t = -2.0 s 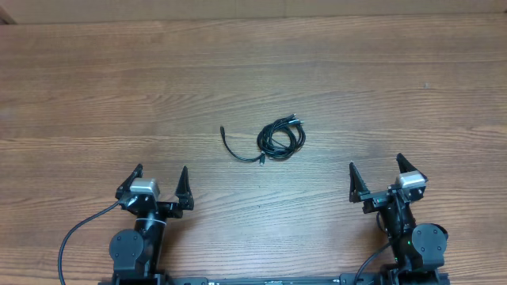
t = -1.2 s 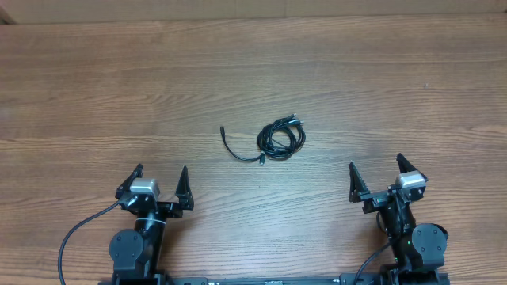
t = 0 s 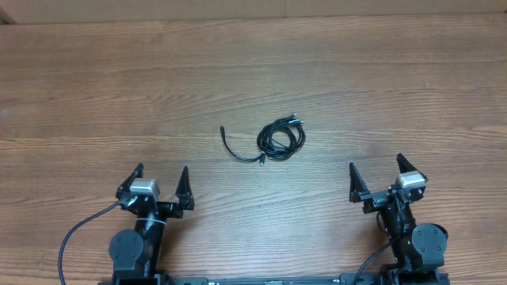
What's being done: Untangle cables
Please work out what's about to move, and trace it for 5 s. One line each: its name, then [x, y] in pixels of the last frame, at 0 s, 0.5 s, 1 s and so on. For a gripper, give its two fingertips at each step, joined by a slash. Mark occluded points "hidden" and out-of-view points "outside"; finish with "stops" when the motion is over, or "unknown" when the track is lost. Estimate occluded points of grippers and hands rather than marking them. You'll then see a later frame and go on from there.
robot's left gripper: [144, 166]/[185, 168] [141, 174]/[182, 173] [144, 163]/[185, 162] [166, 124]/[202, 124] [204, 112]/[238, 111] [251, 135]/[285, 137] [250, 147]/[283, 146] [253, 147]/[272, 145] [258, 145]/[272, 144] [262, 141]/[266, 140] [272, 133]/[272, 133]
robot's right gripper: [354, 164]/[396, 156] [354, 164]/[396, 156] [354, 164]/[396, 156] [354, 163]/[393, 157] [349, 171]/[384, 169] [347, 161]/[383, 163] [340, 164]/[374, 164] [336, 166]/[368, 165] stops

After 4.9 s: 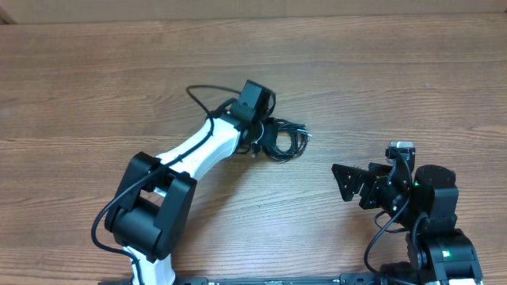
tangled black cable bundle: [281, 140] [289, 164] [297, 180] [306, 184] [308, 185] [309, 187] [309, 185] [308, 181] [308, 180] [300, 167] [300, 165]
robot's left gripper: [268, 134]/[268, 134] [284, 153]/[284, 153] [298, 166]/[298, 166] [304, 170]/[304, 170] [307, 171]/[307, 171] [309, 172]/[309, 173] [311, 172]/[311, 172] [306, 164]/[306, 164] [308, 163]/[308, 163] [286, 146]/[286, 146] [294, 152]/[294, 152]
robot's right gripper: [335, 167]/[367, 166] [333, 169]/[364, 171] [329, 175]/[350, 177] [322, 179]/[329, 178] [323, 181]/[329, 180] [328, 182]/[334, 181] [329, 184]/[330, 184] [327, 188]/[331, 187] [329, 190]/[330, 190] [344, 191]/[355, 198] [330, 176]/[341, 181]

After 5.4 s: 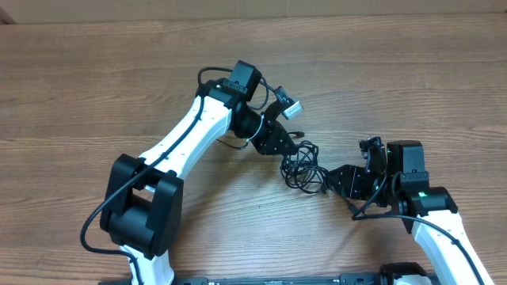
robot's left gripper: [296, 151]/[296, 152] [299, 154]/[299, 154] [296, 150]/[296, 150] [291, 144]/[291, 144] [291, 143]/[291, 143] [292, 143]/[292, 143] [294, 141]/[294, 141] [293, 139]/[293, 139] [291, 144]/[291, 144] [288, 141]/[288, 141] [284, 143]/[284, 143]
robot's right gripper: [328, 177]/[341, 179] [324, 175]/[339, 175] [322, 177]/[329, 176] [319, 179]/[322, 179] [320, 179]/[320, 179] [316, 170]/[323, 168] [318, 174]/[323, 173] [320, 174]/[320, 174] [358, 195]/[358, 195] [364, 203]/[364, 203] [360, 181]/[367, 194]

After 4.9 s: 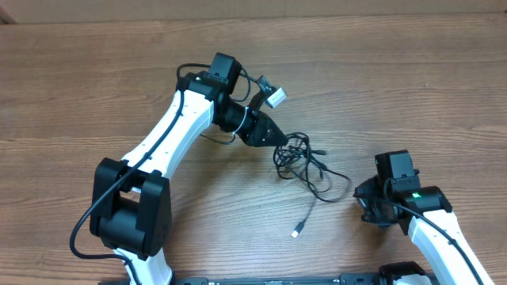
tangled black cable bundle: [302, 167] [298, 167] [295, 164] [295, 164] [295, 164] [295, 165] [295, 165] [294, 164] [289, 161] [286, 158] [294, 155]
robot's left gripper: [286, 142]/[286, 142] [283, 143]/[283, 143] [284, 140]/[284, 140] [283, 140]/[283, 140] [283, 140]/[283, 140] [283, 141]/[283, 141] [283, 141]/[283, 142] [284, 138]/[284, 138] [275, 137]/[276, 137] [274, 133]/[274, 133] [281, 131]/[281, 131]
robot's right gripper: [362, 201]/[364, 203] [329, 159]/[346, 165] [318, 174]/[333, 169] [318, 177]/[329, 173] [322, 164]/[336, 158] [323, 171]/[336, 166] [313, 170]/[324, 164] [313, 172]/[317, 168] [345, 177]/[345, 177] [315, 174]/[324, 171] [315, 167]/[316, 166]

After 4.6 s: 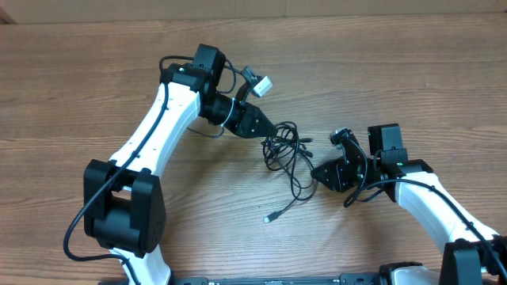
tangled black cable bundle: [288, 157] [295, 154] [291, 154] [289, 158] [278, 150] [271, 147] [269, 146] [270, 146] [271, 132] [275, 123] [280, 122]
robot's left gripper: [277, 133]/[277, 133] [280, 131]/[280, 131] [267, 130]/[267, 130] [267, 133]/[267, 133] [233, 128]/[253, 137] [222, 125]/[245, 135] [210, 120]/[237, 127] [218, 130]/[245, 137] [242, 119]/[242, 119] [251, 99]/[251, 99] [269, 107]/[269, 107]
robot's right gripper: [314, 173]/[323, 169] [318, 167]/[318, 167] [376, 190]/[378, 191] [345, 170]/[359, 180] [338, 154]/[353, 161] [341, 159]/[357, 167] [341, 159]/[357, 168] [341, 160]/[357, 168] [327, 156]/[343, 161] [297, 137]/[313, 134] [287, 135]/[301, 130]

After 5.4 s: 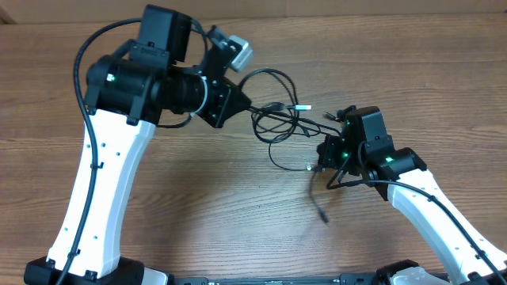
tangled black cable bundle: [284, 123] [270, 114] [274, 120] [280, 127] [290, 133] [300, 128] [300, 125] [301, 126] [304, 131] [297, 142] [285, 150]
robot's left gripper: [246, 103]/[246, 103] [222, 97]/[222, 97] [226, 107]/[226, 108] [257, 120]/[257, 120] [258, 116]/[259, 119] [250, 107]/[264, 129] [266, 97]/[277, 117] [293, 90]/[299, 114] [300, 100]/[305, 117] [306, 116]/[307, 119] [289, 97]/[289, 97]
robot's right gripper: [324, 151]/[324, 151] [332, 149]/[336, 151] [306, 128]/[322, 123] [293, 127]/[305, 109] [302, 124]/[302, 124] [309, 81]/[309, 81] [303, 85]/[303, 85] [303, 75]/[303, 75] [303, 74]/[303, 74] [303, 83]/[304, 85] [300, 116]/[319, 121]

